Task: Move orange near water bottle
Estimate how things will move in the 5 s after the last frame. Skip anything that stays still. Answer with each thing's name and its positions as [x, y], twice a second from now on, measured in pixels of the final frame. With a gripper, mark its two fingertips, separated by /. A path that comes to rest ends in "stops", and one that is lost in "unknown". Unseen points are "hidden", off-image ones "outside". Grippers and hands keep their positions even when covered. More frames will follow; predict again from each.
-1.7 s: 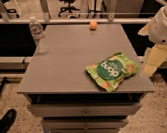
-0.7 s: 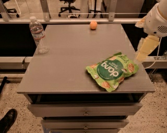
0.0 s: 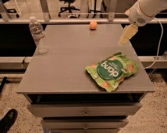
orange: [93, 25] [93, 25] [93, 25] [93, 25] [93, 25] [93, 25] [93, 25] [93, 25] [93, 25] [94, 23] [95, 21]
robot gripper with yellow fingers: [120, 44]/[126, 13] [116, 44]/[123, 15] [109, 39]/[119, 15] [102, 33]/[113, 15] [97, 30]/[109, 16] [91, 29]/[103, 17] [87, 29]/[99, 18] [85, 29]/[97, 20] [85, 29]/[95, 21] [88, 26]/[94, 21] [89, 24]/[94, 20]

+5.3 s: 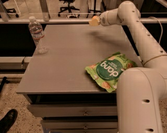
orange: [96, 20] [90, 19] [88, 20] [74, 26] [67, 31] [63, 35] [58, 39] [54, 42] [51, 44] [52, 46] [52, 46]
robot gripper with yellow fingers: [89, 23]/[94, 18] [84, 24]/[89, 18] [82, 24]/[87, 18] [69, 30]/[74, 24] [62, 35]/[66, 29] [57, 39]/[62, 33] [53, 44]/[58, 37] [49, 46]/[54, 40] [46, 49]/[51, 42] [47, 51]/[51, 44] [46, 52]/[51, 44]

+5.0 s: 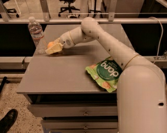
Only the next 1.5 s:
robot gripper with yellow fingers: [46, 52]/[51, 44] [47, 55]/[53, 41] [53, 52]/[59, 35] [61, 47]/[68, 28]

